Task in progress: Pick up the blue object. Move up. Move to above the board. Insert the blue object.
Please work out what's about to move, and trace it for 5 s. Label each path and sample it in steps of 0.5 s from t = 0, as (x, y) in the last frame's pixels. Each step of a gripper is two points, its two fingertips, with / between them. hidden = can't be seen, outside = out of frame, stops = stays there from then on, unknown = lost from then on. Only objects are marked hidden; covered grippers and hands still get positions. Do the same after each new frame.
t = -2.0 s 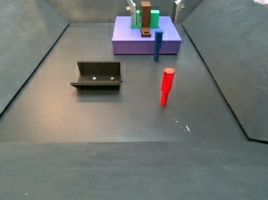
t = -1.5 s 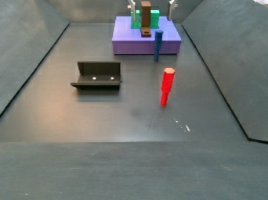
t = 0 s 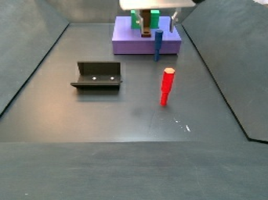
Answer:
blue peg: (158, 45) (158, 45) (158, 45) (158, 45) (158, 44) (158, 44) (158, 46) (160, 35) (164, 7) hidden hidden
gripper: (142, 32)/(169, 31) (143, 38)/(169, 37) (143, 41)/(170, 40) (143, 41)/(170, 40) (152, 41)/(164, 40) (151, 41)/(163, 40) (151, 42)/(163, 41) (151, 34)/(164, 33) outside outside outside

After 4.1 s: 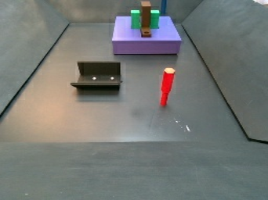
blue peg: (165, 0) hidden hidden hidden hidden (144, 1) (144, 3) (144, 4) (144, 4) (144, 5) (144, 8)
gripper: outside outside outside outside outside outside outside outside outside outside (138, 1)/(148, 1)

